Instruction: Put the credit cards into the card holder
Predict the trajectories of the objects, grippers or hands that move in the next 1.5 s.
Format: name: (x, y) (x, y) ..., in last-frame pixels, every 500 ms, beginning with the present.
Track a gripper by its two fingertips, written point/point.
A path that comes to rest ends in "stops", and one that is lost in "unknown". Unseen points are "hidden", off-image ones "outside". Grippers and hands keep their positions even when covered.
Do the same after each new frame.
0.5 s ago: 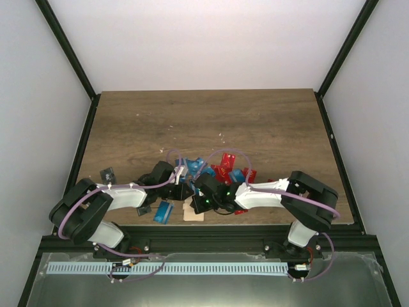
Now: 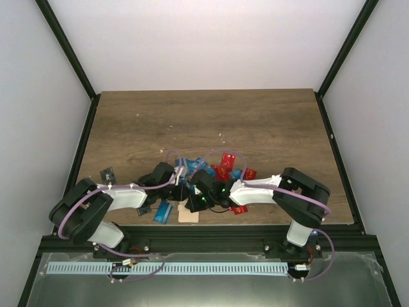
tan card holder: (188, 213) (188, 213) (195, 215) (200, 215)
robot's left gripper: (191, 192)/(191, 192) (188, 191)/(189, 191) (187, 188)/(188, 188) (186, 185)/(188, 185)
robot's right gripper: (190, 209)/(190, 209) (189, 209)/(190, 208) (193, 209)/(197, 208) (194, 207)/(201, 205)

